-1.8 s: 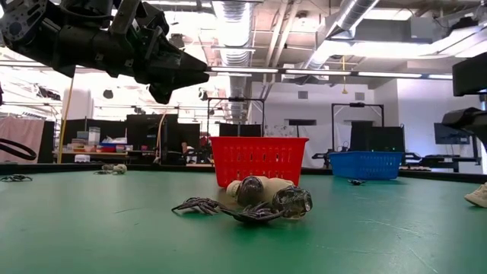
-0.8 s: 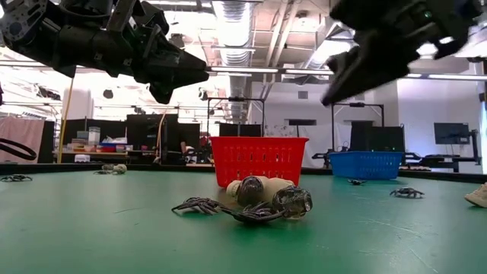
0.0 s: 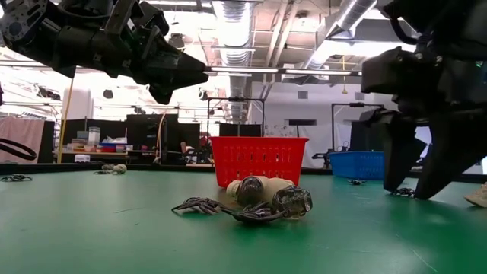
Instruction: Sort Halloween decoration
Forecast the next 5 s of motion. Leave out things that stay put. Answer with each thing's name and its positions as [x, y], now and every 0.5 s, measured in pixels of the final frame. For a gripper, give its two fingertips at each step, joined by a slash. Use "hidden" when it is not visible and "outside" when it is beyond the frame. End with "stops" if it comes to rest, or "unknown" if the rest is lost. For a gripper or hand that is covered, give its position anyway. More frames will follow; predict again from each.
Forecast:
black toy spider: [406, 193] [407, 193] [408, 194] [409, 194] [409, 194] [408, 194] [407, 193] [407, 193] [407, 193] [406, 192] [395, 191]
robot's right gripper: [420, 199]/[388, 191] [421, 203]/[391, 195] [411, 183]/[395, 181] [394, 141]/[380, 143] [419, 181]/[388, 177] [423, 206]/[388, 197] [419, 190]/[400, 187] [420, 191]/[396, 186] [424, 191]/[394, 186] [426, 198]/[401, 194] [421, 196]/[404, 193]

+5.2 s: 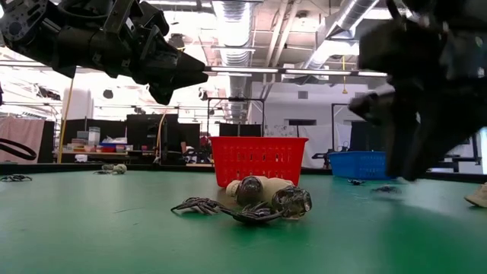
black toy spider: [387, 190] [357, 193] [357, 193] [362, 194] [370, 194] stops
robot's right gripper: [407, 178]/[389, 176] [349, 138]/[337, 138] [359, 180]/[336, 176] [368, 206]/[347, 197] [370, 196]/[356, 191] [364, 180]/[350, 176] [388, 186]/[371, 182] [387, 187]/[362, 181] [388, 199]/[362, 190] [384, 198]/[363, 191] [389, 214]/[368, 206]

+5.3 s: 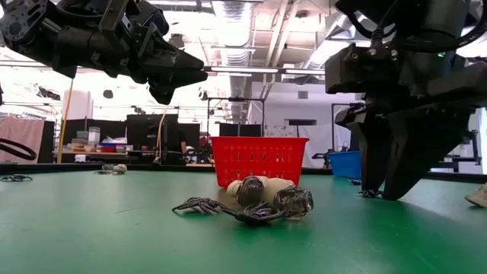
black toy spider: [372, 193] [367, 193] [362, 193] [358, 193] [345, 184] [342, 190] stops
black toy spider: [356, 182] [356, 182] [356, 182] [356, 182] [356, 182] [356, 182] [356, 182] [356, 182] [354, 179] [351, 175] [340, 160]
robot's right gripper: [384, 202]/[364, 196] [360, 147]/[342, 150] [380, 197]/[349, 190] [369, 213]/[342, 206] [347, 170]/[339, 169] [332, 136]/[324, 137] [352, 130]/[345, 130] [353, 162]/[349, 161] [352, 167]/[352, 169] [361, 197]/[360, 197] [344, 156]/[344, 156]

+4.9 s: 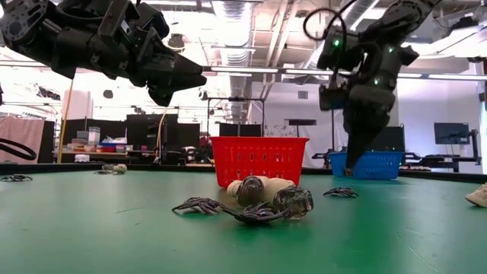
small clear plastic skull: [114, 167] [114, 167] [114, 167] [114, 167] [114, 167] [114, 167] [114, 167] [114, 167] [114, 167] [134, 167] [140, 167]
robot's left gripper: [205, 80]/[202, 72] [205, 80]/[202, 72] [205, 80]/[202, 72] [163, 103]/[163, 96] [123, 146]/[131, 146] [111, 155]/[122, 156] [107, 160]/[118, 164] [108, 163]/[118, 165] [108, 163]/[117, 165] [130, 163]/[139, 162] [132, 165]/[141, 166]
robot's right gripper: [349, 166]/[349, 166] [277, 79]/[277, 80] [270, 105]/[270, 111] [303, 51]/[298, 56] [323, 67]/[318, 71] [325, 70]/[319, 74] [325, 71]/[320, 74] [328, 73]/[322, 77] stops

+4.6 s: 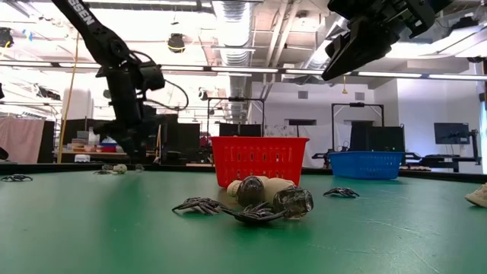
small clear plastic skull: [139, 167] [140, 167] [155, 168] [169, 169] stops
robot's left gripper: [133, 157]/[142, 156] [129, 168]/[140, 169] [143, 167]/[153, 167] [160, 163]/[170, 162] [169, 168]/[179, 168] [168, 175]/[177, 176] [174, 174]/[176, 174] [204, 153]/[206, 153] [170, 158]/[182, 159] [169, 171]/[181, 172] [168, 173]/[178, 174]
robot's right gripper: [329, 74]/[323, 77] [329, 74]/[323, 77] [329, 74]/[323, 78] [329, 74]/[323, 78] [329, 74]/[323, 77] [329, 74]/[323, 78] [336, 79]/[331, 82] [346, 70]/[341, 74] stops

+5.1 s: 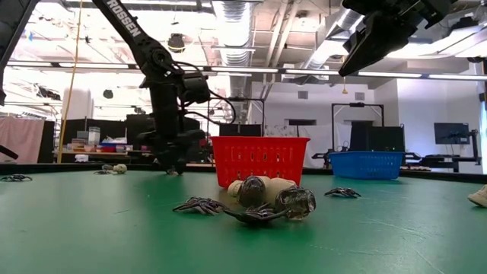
small clear plastic skull: [172, 170] [172, 169] [259, 127] [323, 137] hidden hidden hidden hidden hidden hidden hidden
robot's left gripper: [168, 173]/[177, 174] [172, 173]/[175, 173] [264, 126]/[267, 123] [346, 124]/[350, 121] [354, 142]/[359, 141] [340, 139]/[350, 139] [264, 89]/[270, 92] [176, 86]/[182, 89] [119, 136]/[130, 137] [119, 163]/[129, 165] [118, 169]/[128, 172]
robot's right gripper: [345, 70]/[340, 74] [345, 70]/[340, 74] [345, 68]/[340, 71] [355, 54]/[352, 58] [362, 40]/[359, 44] [362, 40]/[359, 43] [360, 43]/[358, 46] [363, 69]/[359, 72] [325, 91]/[322, 91] stops

